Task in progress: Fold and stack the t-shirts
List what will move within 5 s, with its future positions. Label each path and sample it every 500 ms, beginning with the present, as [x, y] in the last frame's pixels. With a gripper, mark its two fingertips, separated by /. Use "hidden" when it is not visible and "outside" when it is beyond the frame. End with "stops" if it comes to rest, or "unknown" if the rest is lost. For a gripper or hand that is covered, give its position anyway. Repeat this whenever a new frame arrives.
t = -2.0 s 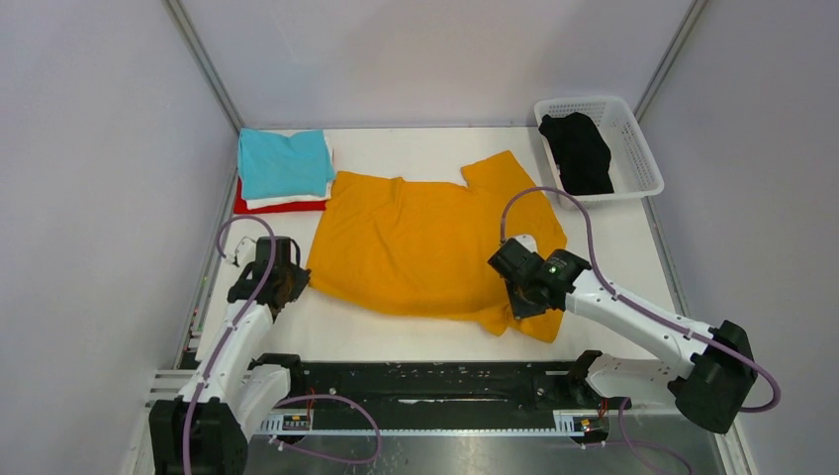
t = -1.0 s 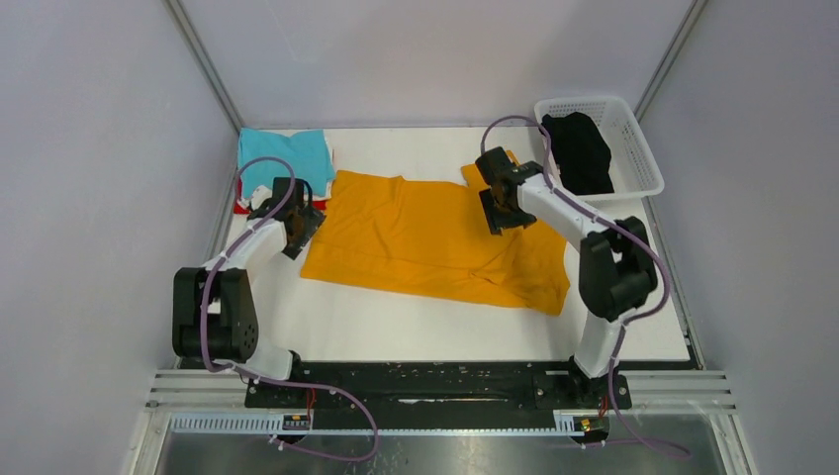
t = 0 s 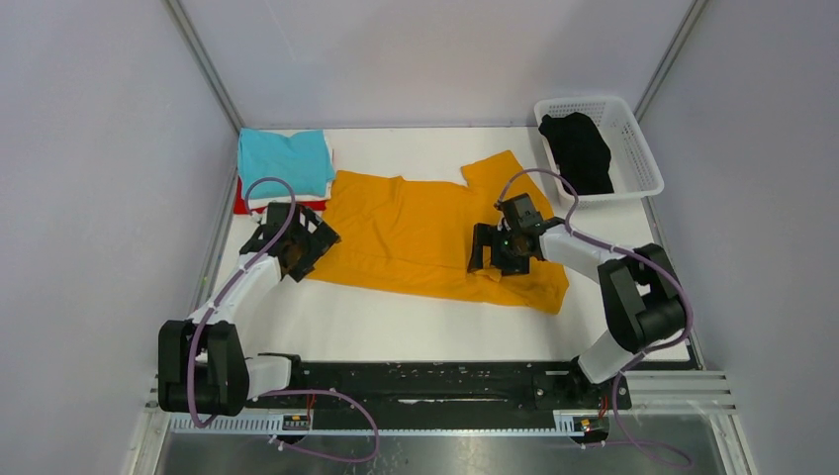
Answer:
orange t-shirt: [438, 236] [438, 236] [438, 235] [442, 250] [444, 265] [443, 275] stops
robot's left gripper: [313, 266]/[338, 240] [311, 268]/[336, 241] [334, 257]/[358, 232] [333, 281]/[355, 255] [332, 305]/[354, 278] [328, 317]/[350, 289] [313, 277]/[341, 252] [309, 224]/[337, 209] [315, 227]/[333, 219] [324, 223]/[327, 222] [329, 225]/[330, 225]
robot's right gripper: [469, 269]/[500, 273] [450, 211]/[479, 219] [472, 262]/[504, 269] [480, 275]/[512, 282] [486, 290]/[518, 296] [487, 303]/[519, 309] [486, 275]/[519, 281] [486, 283]/[519, 286] [487, 284]/[520, 286] [487, 284]/[520, 286] [485, 226]/[519, 230]

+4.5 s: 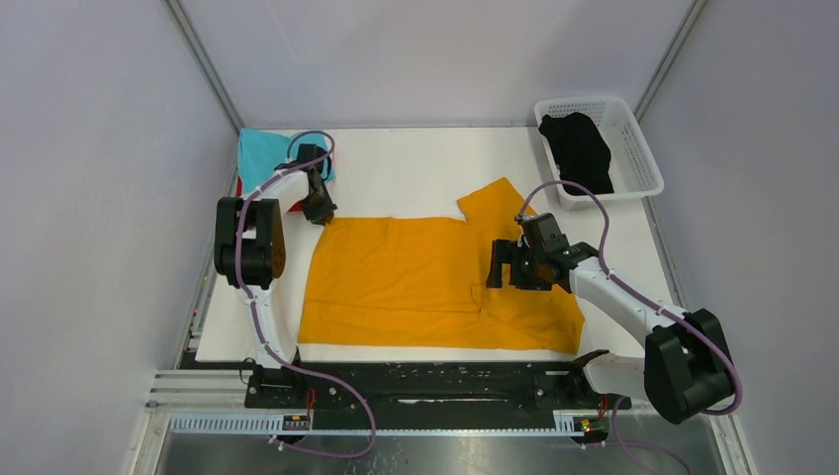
robot's right gripper: [487, 284]/[520, 286] [484, 221]/[518, 225] [480, 162]/[509, 156] [500, 191]/[509, 164] [498, 207]/[506, 183] [491, 183]/[518, 171] [485, 164]/[514, 168] [476, 180]/[505, 187] [480, 193]/[496, 194] [494, 188]/[495, 188] [495, 203]/[497, 203]

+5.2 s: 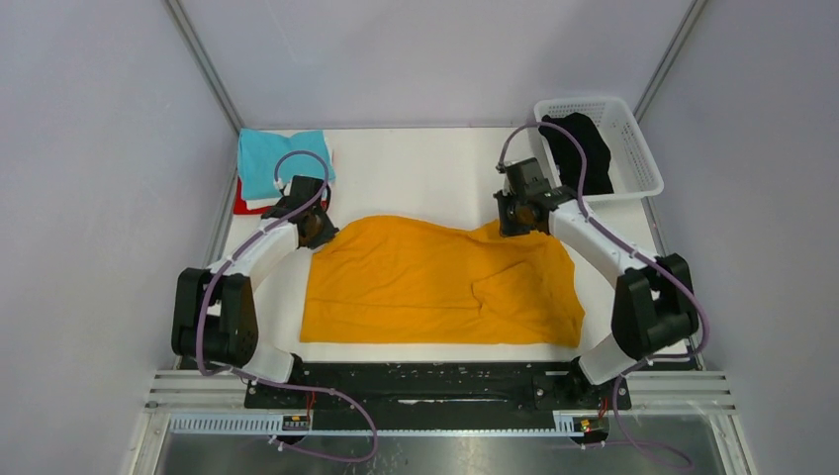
orange t-shirt: [442, 283] [442, 295] [442, 298] [442, 298] [442, 298] [442, 298] [438, 294] [419, 271] [430, 254] [444, 249] [451, 244]
robot's left gripper: [328, 238]/[329, 237] [313, 249]/[314, 249] [306, 267]/[311, 262] [286, 276]/[312, 246] [331, 274]/[359, 251] [295, 291]/[321, 263] [338, 266]/[367, 246] [351, 294]/[382, 278] [399, 299]/[430, 285] [440, 313]/[472, 302] [457, 311]/[491, 304]
robot's right gripper: [503, 232]/[504, 232] [522, 256]/[524, 256] [517, 291]/[523, 290] [498, 324]/[533, 317] [457, 309]/[489, 303] [449, 316]/[479, 306] [496, 302]/[526, 318] [462, 226]/[490, 241] [444, 172]/[470, 186] [438, 157]/[457, 176] [442, 152]/[463, 169]

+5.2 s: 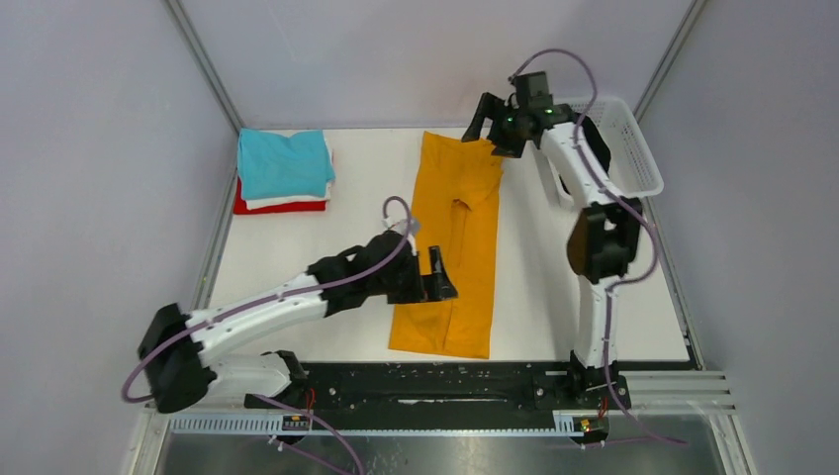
orange t-shirt: [451, 244] [451, 244] [451, 244] [451, 250] [452, 234] [453, 220] [454, 213] [454, 213] [454, 213] [454, 213] [454, 255]
robot's left gripper: [422, 296]/[456, 294] [371, 338]/[398, 337] [398, 342]/[404, 342] [400, 352]/[401, 352] [418, 297]/[419, 297] [420, 238]/[421, 238] [417, 217]/[422, 216] [391, 226]/[419, 217] [398, 274]/[415, 268] [410, 273]/[410, 273] [398, 313]/[398, 313]
robot's right gripper: [464, 140]/[493, 153] [479, 300]/[509, 305] [479, 351]/[500, 354] [482, 357]/[482, 357] [485, 317]/[485, 317] [482, 260]/[482, 260] [481, 227]/[485, 230] [487, 216]/[503, 228] [484, 277]/[500, 285] [488, 280]/[490, 280] [490, 330]/[490, 330]

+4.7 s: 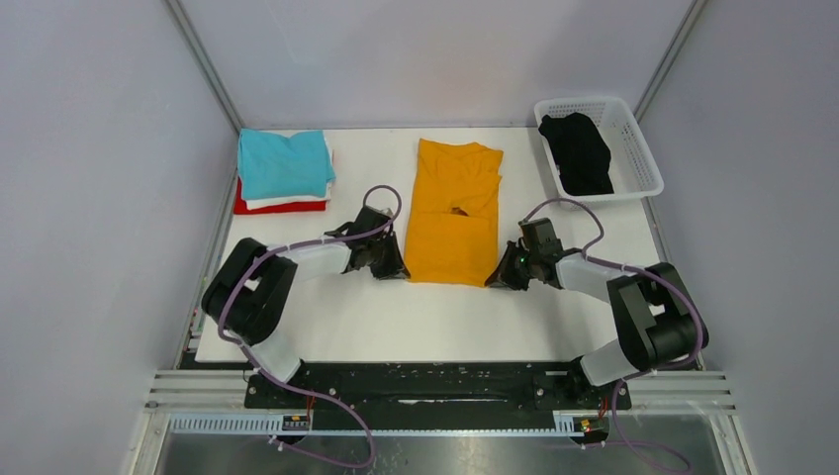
orange t-shirt: [454, 214] [454, 262] [456, 250] [456, 244] [454, 236] [457, 233] [462, 231] [466, 232] [468, 231] stops
robot's left gripper: [409, 276]/[409, 276] [396, 317]/[397, 317] [397, 248]/[398, 248] [403, 210]/[403, 210] [410, 194]/[410, 194] [414, 194]/[414, 194] [418, 187]/[426, 185] [407, 198]/[434, 192] [423, 217]/[442, 215] [430, 220]/[440, 219] [440, 221]/[441, 221]
robot's right gripper: [487, 284]/[487, 284] [495, 339]/[495, 339] [506, 277]/[506, 277] [509, 236]/[509, 236] [499, 221]/[499, 221] [505, 215]/[505, 215] [512, 220]/[514, 221] [502, 199]/[526, 218] [473, 209]/[495, 225] [471, 185]/[492, 204] [494, 196]/[519, 214]

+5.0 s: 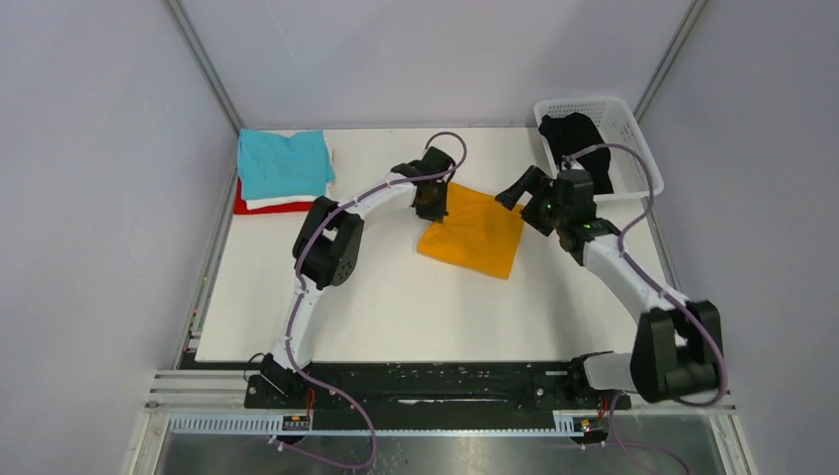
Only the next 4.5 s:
orange t-shirt: [473, 230] [416, 207] [350, 172] [326, 153] [308, 141] [301, 154] [293, 165] stops
robot's left gripper: [439, 220]/[440, 220] [379, 196]/[381, 196] [324, 154]/[325, 155] [307, 127]/[308, 127] [295, 110]/[297, 110] [274, 128]/[276, 129] [238, 144]/[266, 145] [263, 163]/[296, 150] [309, 208]/[343, 192] [327, 239]/[358, 226]
robot's right gripper: [498, 197]/[523, 215] [527, 225]/[557, 242] [526, 232]/[556, 249] [522, 231]/[553, 247] [520, 233]/[551, 248] [519, 232]/[550, 248] [519, 234]/[550, 249] [523, 232]/[555, 247] [530, 244]/[562, 259] [538, 250]/[570, 266]

